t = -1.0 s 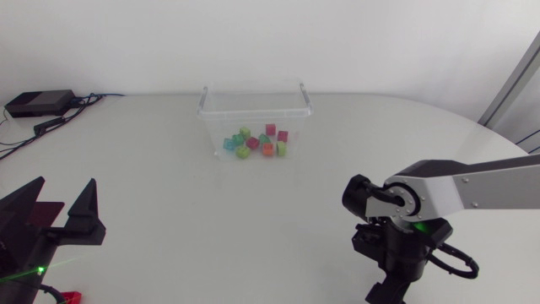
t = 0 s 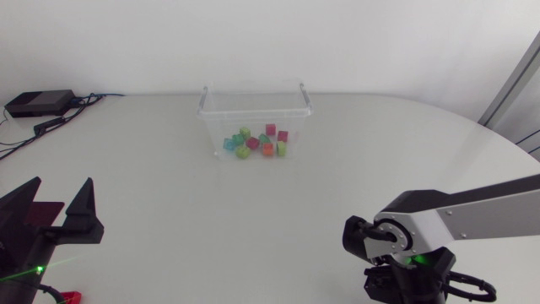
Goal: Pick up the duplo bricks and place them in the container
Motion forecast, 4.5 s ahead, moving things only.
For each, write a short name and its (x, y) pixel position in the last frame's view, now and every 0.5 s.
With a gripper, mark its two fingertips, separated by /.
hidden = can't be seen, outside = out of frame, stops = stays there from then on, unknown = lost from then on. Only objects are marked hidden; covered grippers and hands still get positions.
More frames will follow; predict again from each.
robot's left gripper: (44, 180)/(99, 183) (44, 181)/(99, 184) (46, 184)/(101, 186) (32, 188)/(86, 184) (27, 190)/(81, 184) (24, 191)/(79, 184) (25, 192)/(79, 185) (25, 191)/(80, 185) (48, 188)/(99, 187) (68, 188)/(115, 190)
robot's right gripper: outside outside (340, 230)/(347, 218) (299, 116)/(310, 108) (274, 88)/(286, 82) (295, 68)/(328, 55) (419, 72)/(472, 63) (474, 124)/(537, 122) (449, 160)/(505, 159) (423, 189)/(470, 188)

